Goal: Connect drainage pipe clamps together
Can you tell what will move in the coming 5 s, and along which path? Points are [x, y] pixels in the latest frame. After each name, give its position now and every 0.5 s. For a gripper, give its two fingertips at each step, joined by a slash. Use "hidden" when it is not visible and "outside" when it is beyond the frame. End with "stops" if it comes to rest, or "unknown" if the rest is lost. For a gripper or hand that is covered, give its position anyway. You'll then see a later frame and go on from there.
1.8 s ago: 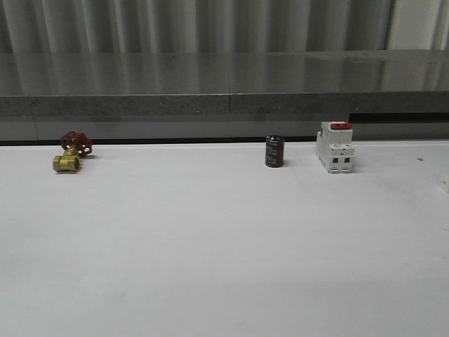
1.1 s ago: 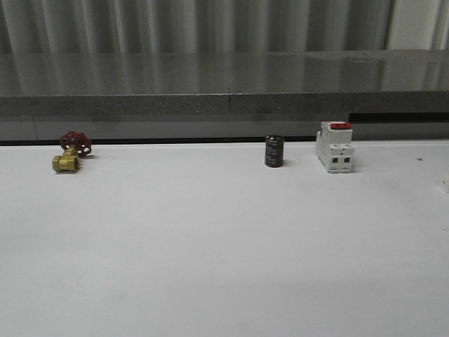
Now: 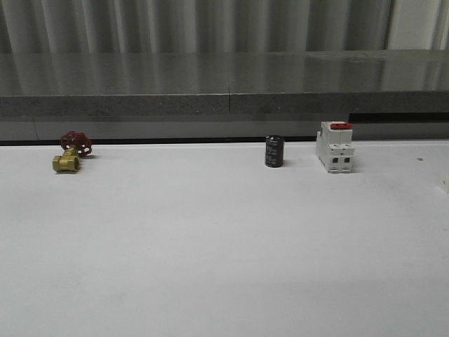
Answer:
white half-ring pipe clamp: hidden hidden hidden hidden hidden hidden hidden hidden [40, 135] [111, 180] [135, 210]
robot's left gripper: outside outside outside outside outside outside outside outside outside/[1, 138] [86, 187]/[99, 188] [112, 204]/[124, 205]

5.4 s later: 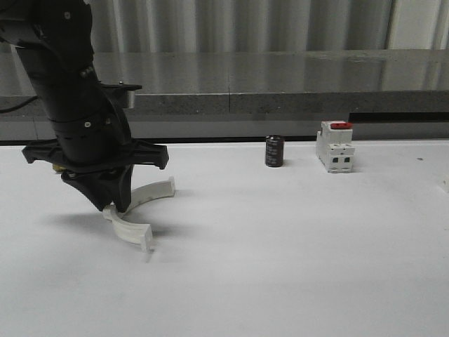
robot's left gripper: [111, 209]/[124, 210] [94, 200]/[144, 204] [23, 63]/[78, 64] outside outside stops

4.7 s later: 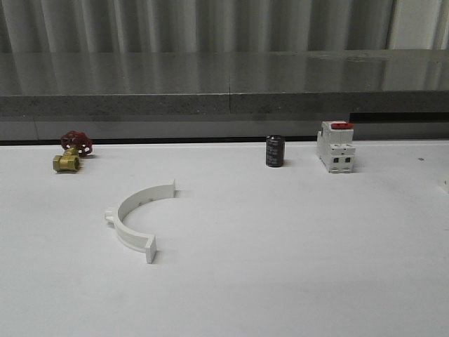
white half-ring pipe clamp: [446, 184] [446, 184] [445, 183] [432, 151] [282, 157] [226, 184] [191, 205] [190, 210] [189, 215] [188, 218] [187, 218]
robot's right gripper: outside outside outside outside [303, 154]/[320, 154] [222, 196]/[238, 197] [208, 208]/[225, 210] [208, 211]/[224, 213] [206, 215]/[223, 218] [198, 215]/[231, 219] [217, 131]/[251, 129]

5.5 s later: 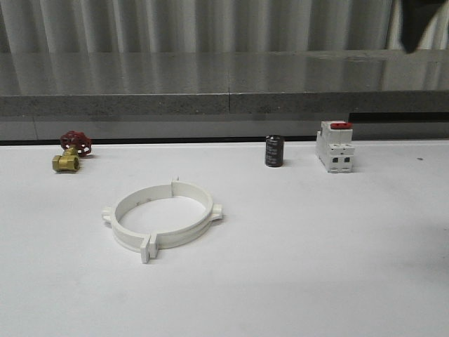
robot's right gripper: [415, 36]/outside outside stops

